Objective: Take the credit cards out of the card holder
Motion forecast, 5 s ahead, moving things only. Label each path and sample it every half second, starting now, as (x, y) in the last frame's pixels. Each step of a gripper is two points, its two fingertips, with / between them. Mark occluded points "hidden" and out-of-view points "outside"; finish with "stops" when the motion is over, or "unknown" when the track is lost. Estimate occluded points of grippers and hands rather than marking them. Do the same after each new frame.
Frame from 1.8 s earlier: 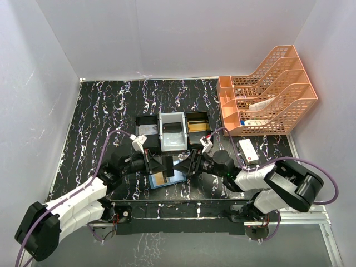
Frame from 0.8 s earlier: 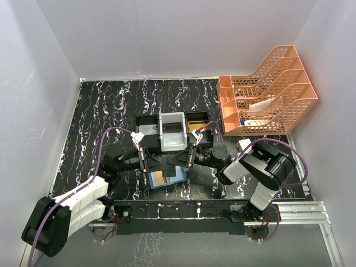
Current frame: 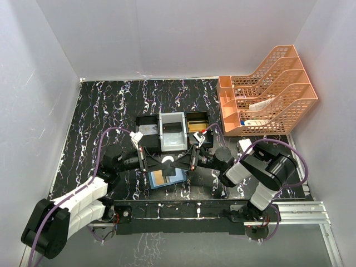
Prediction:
black credit card: (168, 166) (170, 161) (177, 156) (177, 141) (175, 127) hidden hidden hidden hidden hidden (172, 127)
robot's left gripper: (166, 167)/(166, 167) (160, 162)/(166, 162) (147, 155)/(159, 154) (130, 153)/(146, 149) (125, 157)/(142, 153) (123, 158)/(140, 152) (123, 158)/(140, 152) (123, 158)/(140, 152) (123, 158)/(140, 152) (124, 158)/(141, 153) (127, 158)/(144, 153)
robot's right gripper: (171, 164)/(171, 164) (172, 160)/(172, 160) (179, 156)/(179, 156) (180, 133)/(180, 133) (179, 130)/(179, 130) (173, 124)/(173, 124) (173, 125)/(173, 125) (171, 124)/(172, 123) (170, 127)/(172, 122) (170, 128)/(172, 121) (168, 123)/(180, 115)

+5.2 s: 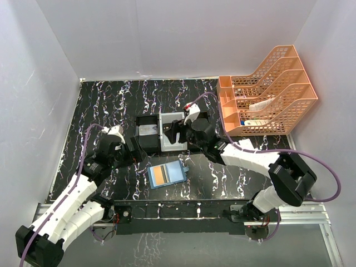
robot's left gripper: (130, 159)/(146, 154) (144, 166)/(153, 163) (153, 168)/(158, 166) (155, 168)/(159, 167) (155, 169)/(158, 168) (156, 171)/(158, 170) (157, 175)/(158, 174) (157, 176)/(158, 175) (155, 176)/(156, 175) (153, 175)/(155, 175) (150, 175)/(153, 174)
robot's right gripper: (165, 132)/(175, 128) (165, 165)/(169, 165) (163, 166)/(167, 166) (163, 166)/(167, 166) (163, 168)/(167, 168) (163, 169)/(167, 170) (163, 170)/(166, 170) (162, 170)/(164, 171) stops

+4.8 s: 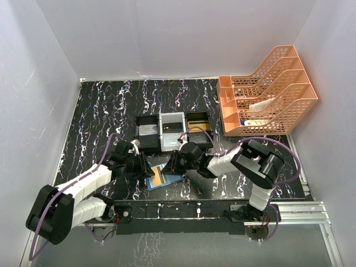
gold credit card with black stripe: (157, 176) (159, 175) (159, 175) (161, 175) (164, 174) (165, 173) (167, 173) (168, 172) stops
robot's left gripper: (151, 175)/(154, 174) (153, 175)/(154, 174) (152, 175)/(153, 175) (152, 175)/(153, 175) (152, 175)/(153, 175) (155, 171)/(158, 170) (162, 177)/(163, 176) (159, 176)/(161, 176) (160, 176)/(161, 176) (158, 175)/(160, 175) (162, 172)/(167, 171)
robot's right gripper: (162, 172)/(163, 172) (161, 172)/(162, 172) (162, 172)/(163, 172) (165, 172)/(165, 172) (168, 170)/(168, 170) (170, 171)/(170, 171) (169, 171)/(169, 171) (172, 168)/(172, 168) (170, 170)/(171, 170) (171, 168)/(171, 168) (173, 169)/(173, 169)

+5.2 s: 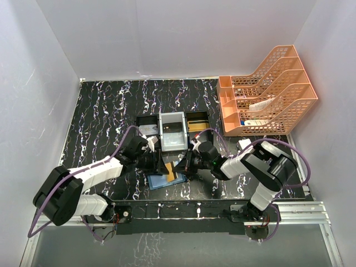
gold credit card with black stripe: (170, 172) (169, 172) (169, 171) (174, 162) (188, 142) (197, 133) hidden hidden hidden (196, 127) hidden
robot's left gripper: (164, 174)/(169, 173) (162, 174)/(163, 174) (162, 174)/(163, 174) (157, 171)/(160, 171) (145, 162)/(157, 160) (138, 163)/(154, 159) (134, 166)/(151, 162) (131, 167)/(149, 162) (132, 167)/(149, 163) stops
robot's right gripper: (173, 170)/(173, 170) (172, 171)/(173, 172) (169, 169)/(169, 169) (174, 161)/(174, 161) (192, 139)/(192, 139) (200, 130)/(200, 130) (195, 121)/(195, 121) (196, 121)/(196, 121) (196, 121)/(196, 121) (194, 121)/(194, 121) (195, 127)/(195, 123)

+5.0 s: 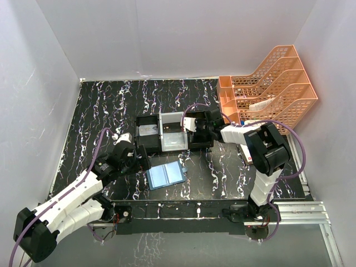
blue card holder: (166, 175) (166, 175) (166, 175) (166, 175) (166, 175) (166, 175) (167, 175) (171, 176) (173, 175) (175, 173) (178, 172)
robot's left gripper: (134, 168)/(151, 164) (134, 169)/(151, 164) (139, 172)/(154, 168) (150, 173)/(159, 170) (152, 176)/(160, 173) (154, 175)/(158, 174) (157, 175)/(159, 174) (160, 174)/(161, 173) (169, 169)/(169, 169) (173, 170)/(173, 170) (160, 166)/(167, 165)
robot's right gripper: (195, 127)/(195, 123) (194, 123)/(195, 116) (187, 118)/(192, 116) (170, 163)/(174, 163) (176, 167)/(179, 167) (177, 166)/(177, 166) (170, 168)/(170, 168) (170, 172)/(171, 172) (174, 172)/(175, 172) (175, 171)/(176, 172) (178, 166)/(185, 167)

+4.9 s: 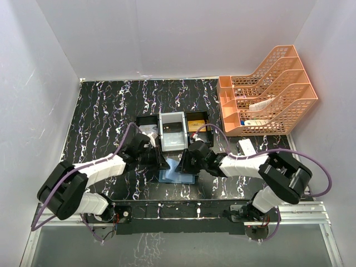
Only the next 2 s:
robot's left gripper: (169, 168)/(170, 167) (144, 156)/(161, 155) (113, 141)/(132, 136) (98, 132)/(117, 124) (90, 126)/(110, 117)
robot's right gripper: (176, 170)/(179, 171) (188, 145)/(205, 147) (219, 112)/(240, 115) (221, 103)/(241, 103) (218, 106)/(239, 105)

